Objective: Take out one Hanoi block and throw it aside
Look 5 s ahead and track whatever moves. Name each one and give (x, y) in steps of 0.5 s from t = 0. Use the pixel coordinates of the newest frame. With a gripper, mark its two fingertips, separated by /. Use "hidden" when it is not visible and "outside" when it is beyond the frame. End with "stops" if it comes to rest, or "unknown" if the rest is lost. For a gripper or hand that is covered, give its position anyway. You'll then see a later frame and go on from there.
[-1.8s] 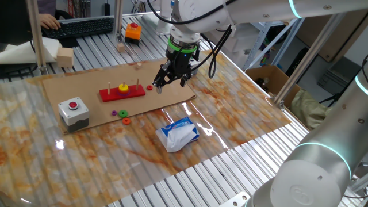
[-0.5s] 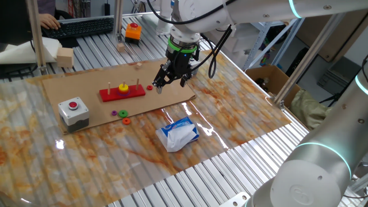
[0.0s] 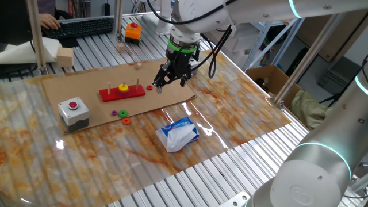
gripper: (159, 93)/(181, 86) (159, 92)/(179, 89) (161, 91)/(176, 92) (156, 89)/(172, 91) (148, 85)/(164, 86) (142, 83)/(158, 84) (137, 80)/(153, 80) (134, 78)/(149, 78) stops

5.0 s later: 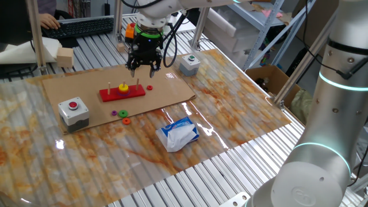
gripper: (134, 76)/(149, 77) (132, 76)/(151, 77) (131, 76)/(151, 75) (132, 78)/(151, 74) (132, 79)/(150, 73) (129, 79)/(147, 73) (120, 77)/(138, 73) (118, 80)/(136, 75) (117, 81)/(134, 76) (115, 81)/(133, 76) (115, 83)/(132, 79)

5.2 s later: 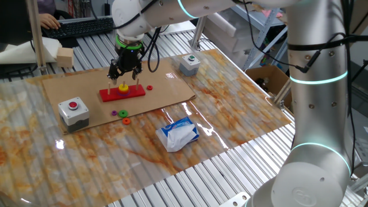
gripper: (115, 84)/(132, 79) (115, 85)/(132, 81) (115, 87)/(132, 82) (114, 87)/(132, 83) (116, 89)/(129, 86) (117, 89)/(129, 86) (118, 89)/(128, 86) (119, 89)/(127, 86) (120, 88)/(127, 86) (120, 85)/(127, 84) (121, 82)/(128, 80)

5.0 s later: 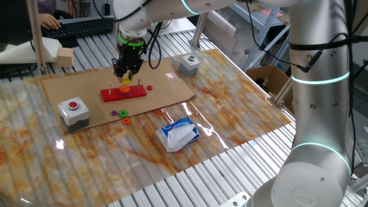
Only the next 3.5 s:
yellow ring: (126, 81) (127, 79) (128, 80) (130, 84) (133, 88) (141, 98) (140, 102) (140, 102)
gripper: (121, 81)/(128, 80) (122, 79)/(129, 77) (123, 81)/(130, 79) (125, 86)/(133, 84) (127, 88)/(135, 87) (124, 89)/(139, 86) stops

